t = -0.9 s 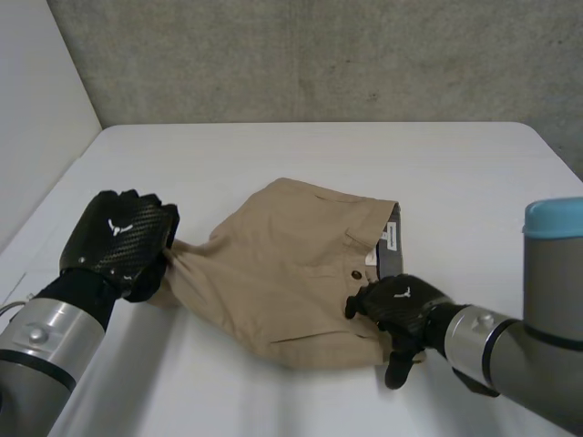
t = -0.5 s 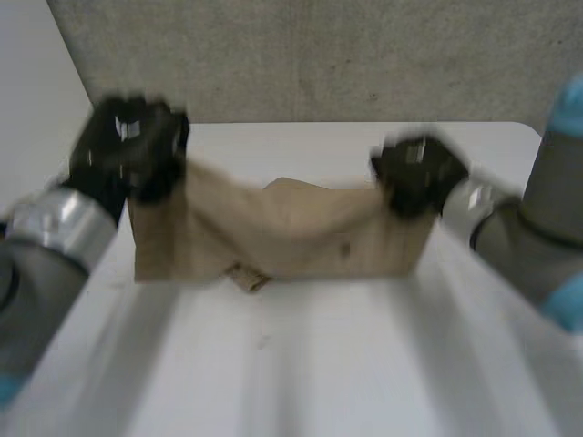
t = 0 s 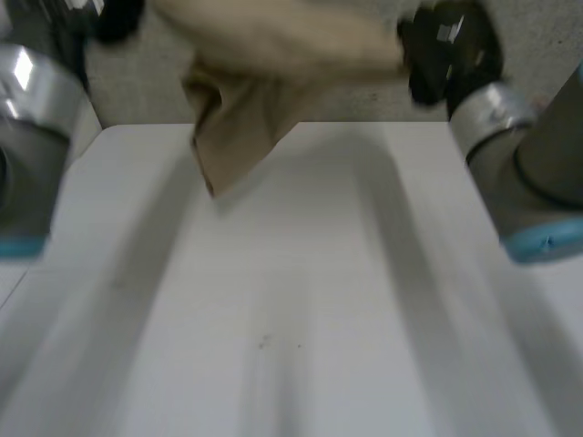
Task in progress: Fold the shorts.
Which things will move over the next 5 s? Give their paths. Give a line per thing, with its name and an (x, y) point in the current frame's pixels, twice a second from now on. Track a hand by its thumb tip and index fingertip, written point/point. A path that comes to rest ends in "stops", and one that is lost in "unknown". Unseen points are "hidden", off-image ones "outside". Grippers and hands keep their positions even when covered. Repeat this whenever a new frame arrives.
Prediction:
tan shorts: (264, 73) (287, 226) (283, 176) (279, 127) (291, 196) (313, 272) (322, 265) (328, 254) (351, 259) (343, 253) (335, 274)
left robot hand: (139, 5)/(146, 0) (177, 237)/(187, 218) (178, 179)/(187, 160) (180, 121)/(187, 101) (193, 233)/(203, 213) (219, 279)/(233, 256) (249, 215)/(266, 171) (252, 227)/(273, 159) (238, 259)/(263, 178) (224, 250)/(247, 166) (271, 228)/(292, 139)
right robot hand: (414, 78)/(404, 56) (395, 241)/(380, 229) (396, 188)/(383, 173) (396, 135)/(387, 118) (402, 229)/(390, 213) (414, 297)/(400, 280) (414, 239)/(404, 219) (430, 253)/(423, 229) (477, 290)/(472, 265) (320, 274)/(316, 252) (342, 250)/(326, 180)

